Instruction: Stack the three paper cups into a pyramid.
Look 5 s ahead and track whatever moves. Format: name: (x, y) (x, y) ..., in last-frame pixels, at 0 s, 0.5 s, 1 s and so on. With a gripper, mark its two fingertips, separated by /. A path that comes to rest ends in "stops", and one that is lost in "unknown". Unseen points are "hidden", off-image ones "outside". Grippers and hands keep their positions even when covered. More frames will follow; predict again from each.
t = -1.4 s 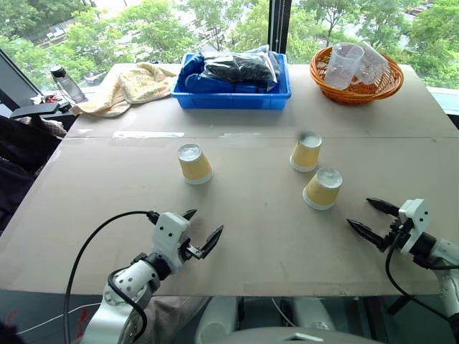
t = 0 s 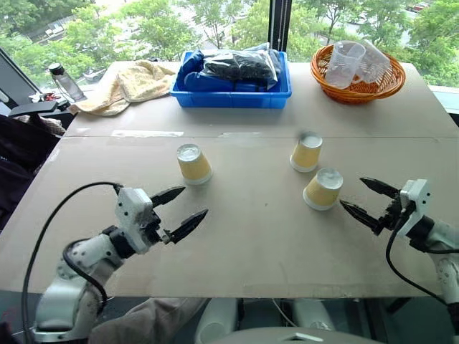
yellow paper cup: (323, 189) (324, 189) (317, 189) (258, 200) (259, 206) (255, 205) (252, 205) (252, 205) (252, 205) (252, 205) (256, 204)
yellow paper cup: (306, 152) (306, 152) (306, 152) (306, 152) (306, 152) (301, 149) (297, 148) (298, 167) (291, 205) (287, 212) (292, 212)
left gripper: (185, 187)/(208, 209) (192, 175)/(206, 210) (194, 176)/(202, 215) (186, 178)/(192, 216) (182, 166)/(192, 203) (194, 141)/(211, 172) (202, 133)/(221, 162) (207, 154)/(219, 189) (211, 170)/(215, 210) (208, 172)/(212, 212) (185, 155)/(206, 179)
right gripper: (359, 178)/(339, 200) (339, 173)/(323, 191) (323, 175)/(311, 190) (259, 185)/(252, 206) (276, 170)/(264, 201) (304, 145)/(283, 165) (309, 134)/(289, 146) (305, 151)/(291, 166) (292, 186)/(283, 207) (290, 188)/(278, 217) (319, 177)/(311, 213)

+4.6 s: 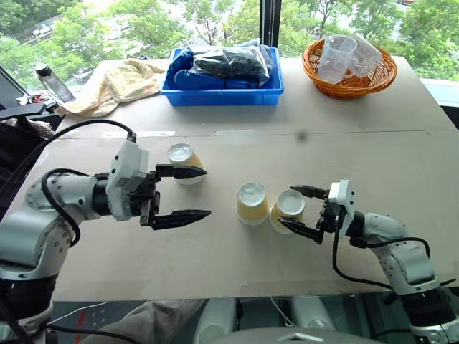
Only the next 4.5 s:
yellow paper cup: (185, 165) (193, 161) (193, 161) (194, 159) (214, 152) (285, 176) (276, 186) stops
left gripper: (207, 172)/(212, 212) (179, 150)/(205, 171) (176, 146)/(204, 159) (181, 145)/(209, 155) (205, 139)/(227, 149) (290, 154)/(298, 183) (283, 164)/(288, 196) (281, 159)/(291, 201) (276, 143)/(286, 184) (204, 166)/(222, 192)
right gripper: (290, 187)/(277, 218) (326, 174)/(319, 212) (336, 153)/(327, 191) (337, 152)/(326, 189) (340, 154)/(329, 191) (356, 170)/(344, 205) (361, 171)/(348, 208) (361, 169)/(347, 205) (360, 173)/(345, 208) (359, 191)/(344, 219)

